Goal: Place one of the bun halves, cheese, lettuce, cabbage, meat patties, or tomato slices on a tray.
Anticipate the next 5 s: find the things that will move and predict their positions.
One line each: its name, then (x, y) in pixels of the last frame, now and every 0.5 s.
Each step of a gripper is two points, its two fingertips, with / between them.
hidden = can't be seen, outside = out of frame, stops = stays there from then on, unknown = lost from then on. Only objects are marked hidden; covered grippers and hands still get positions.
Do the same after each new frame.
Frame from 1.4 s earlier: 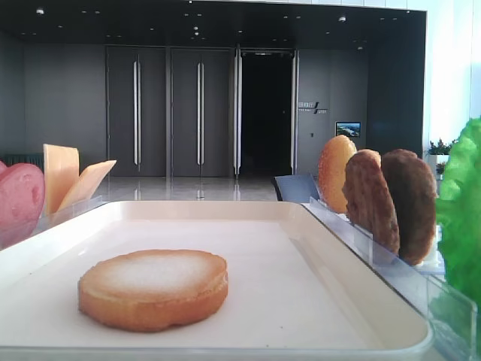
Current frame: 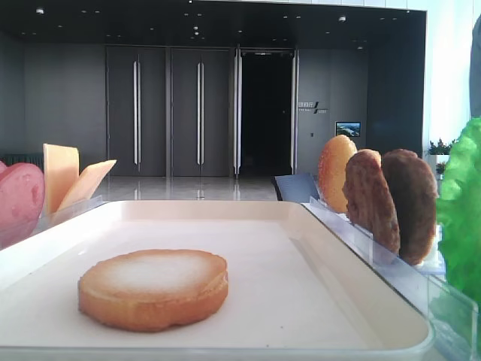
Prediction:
green lettuce leaf: (472, 217) (472, 217) (472, 217) (472, 217) (472, 217) (472, 216) (469, 213) (466, 211) (466, 196) (442, 129) (325, 76)
robot's right gripper: outside outside outside outside outside outside (474, 103)/outside outside outside outside outside

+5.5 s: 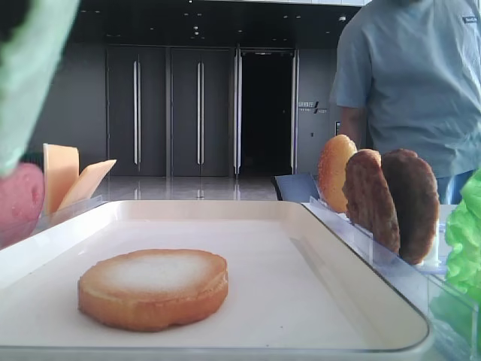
green lettuce leaf: (26, 75) hidden (47, 152) (58, 170) (69, 188) (85, 198) (99, 205) (112, 206) (124, 206) (136, 206) (153, 213)
toasted bottom bun half: (153, 290) (153, 290) (153, 290) (153, 290) (153, 290) (153, 290) (153, 290) (156, 289) (158, 288) (161, 287) (167, 287)
robot's right gripper: outside outside (64, 51)/(69, 54) (69, 86)/(73, 89) (79, 94)/(83, 97) (95, 107)/(99, 108) (113, 117)/(117, 118) (129, 123)/(132, 124) (147, 130)/(150, 130) (155, 130)/(158, 130) (173, 139)/(176, 139)

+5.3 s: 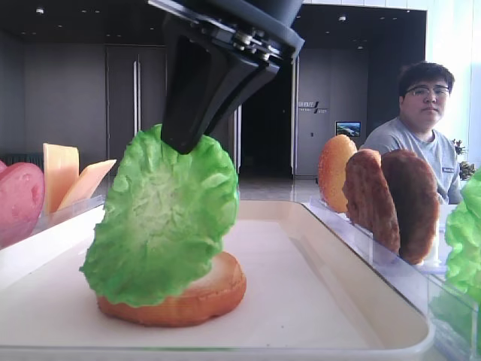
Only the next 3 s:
green lettuce leaf: (163, 218) (179, 252) (179, 258) (179, 263) stops
robot's right gripper: (180, 145)/(185, 144) (170, 151)/(207, 146) (247, 145)/(280, 133) outside outside stops

